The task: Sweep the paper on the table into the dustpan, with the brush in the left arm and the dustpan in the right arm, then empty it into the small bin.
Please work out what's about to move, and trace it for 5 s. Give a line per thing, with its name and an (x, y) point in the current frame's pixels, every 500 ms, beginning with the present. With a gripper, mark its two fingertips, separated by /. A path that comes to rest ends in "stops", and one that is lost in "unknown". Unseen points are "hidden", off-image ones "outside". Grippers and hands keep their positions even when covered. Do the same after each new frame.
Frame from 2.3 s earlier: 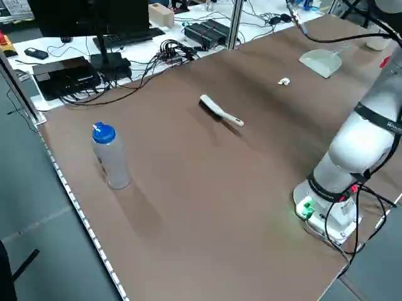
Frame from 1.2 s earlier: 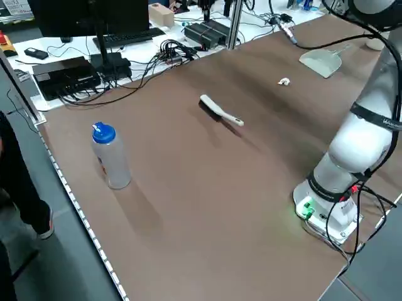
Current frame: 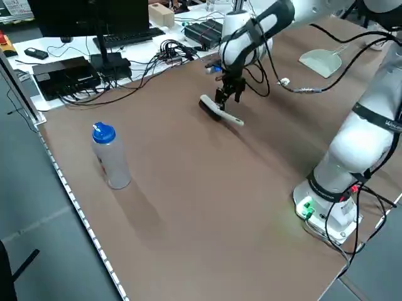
white brush with black bristles: (220, 111) (220, 111) (220, 111) (218, 111) (222, 98) (227, 81) (236, 68) (252, 67) (273, 76) (286, 82) (296, 84)
pale green dustpan: (323, 61) (323, 61) (323, 61) (323, 61) (323, 62) (324, 63) (324, 64) (321, 65) (317, 67) (310, 68) (303, 69)
left gripper: (222, 110)/(237, 102) (225, 118)/(238, 111) (228, 124)/(238, 118) (230, 124)/(234, 118) (235, 110)/(238, 105) (240, 93)/(243, 88) (248, 80)/(251, 75) (263, 78)/(266, 73) (284, 85)/(286, 80) (298, 90)/(301, 85) (309, 92)/(311, 87)
right gripper: outside outside (341, 39)/(357, 43) (338, 45)/(353, 48) (338, 47)/(349, 51) (339, 49)/(346, 52) (338, 50)/(343, 53) (336, 51)/(340, 53) (332, 53)/(336, 55) (327, 55)/(331, 57) (322, 56)/(327, 58)

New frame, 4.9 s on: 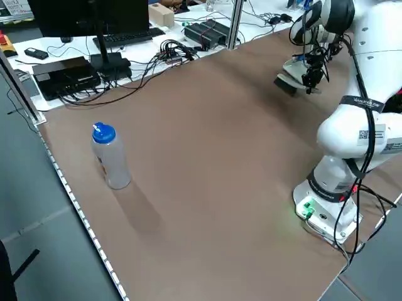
white brush with black bristles: (295, 85) (298, 80) (301, 77) (303, 75) (280, 68) (257, 62) (234, 55) (217, 76) (209, 89) (213, 93) (217, 96)
pale green dustpan: (303, 69) (300, 70) (301, 70) (301, 70) (304, 67) (306, 64) (308, 61) (311, 53) (315, 44) (319, 37) (322, 29)
crumpled white paper: hidden hidden hidden hidden hidden hidden (303, 66) (305, 57) (306, 52) hidden hidden
left gripper: (308, 93)/(311, 88) (311, 88)/(313, 83) (316, 85)/(318, 80) (321, 82)/(323, 77) (297, 77)/(299, 71) (273, 71)/(275, 66) (249, 65)/(251, 60) (230, 85)/(232, 80) (220, 99)/(222, 94) (223, 103)/(226, 98) (227, 107)/(230, 102)
right gripper: (323, 56)/(327, 58) (321, 56)/(325, 59) (322, 57)/(326, 60) (323, 58)/(327, 60) (325, 56)/(329, 58) (327, 54)/(331, 56) (330, 51)/(334, 55) (334, 42)/(337, 45) (336, 36)/(340, 39) outside outside

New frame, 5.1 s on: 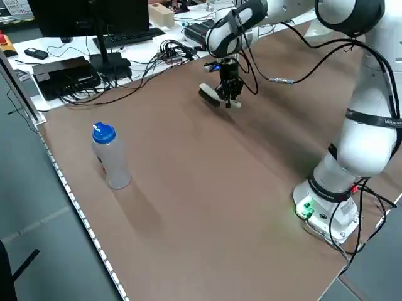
white brush with black bristles: (218, 97) (217, 96) (217, 95) (216, 93) (216, 91) (217, 90) (219, 93) (222, 96) (224, 98) (224, 102) (224, 103)
left gripper: (228, 108)/(231, 103) (227, 107)/(230, 102) (227, 106)/(229, 101) (226, 105)/(229, 100) (226, 104)/(229, 99) (226, 103)/(229, 98) (229, 105)/(231, 100) (232, 107)/(234, 102) (234, 110)/(237, 105) (234, 114)/(236, 108) (234, 115)/(237, 110)

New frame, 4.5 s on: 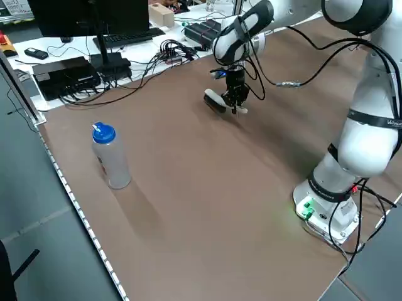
left gripper: (234, 114)/(236, 108) (234, 115)/(237, 110) (235, 116)/(237, 111) (235, 117)/(237, 112) (232, 117)/(240, 111) (229, 117)/(242, 110) (219, 85)/(234, 79) (209, 53)/(227, 47) (217, 34)/(236, 29) (225, 16)/(245, 11) outside

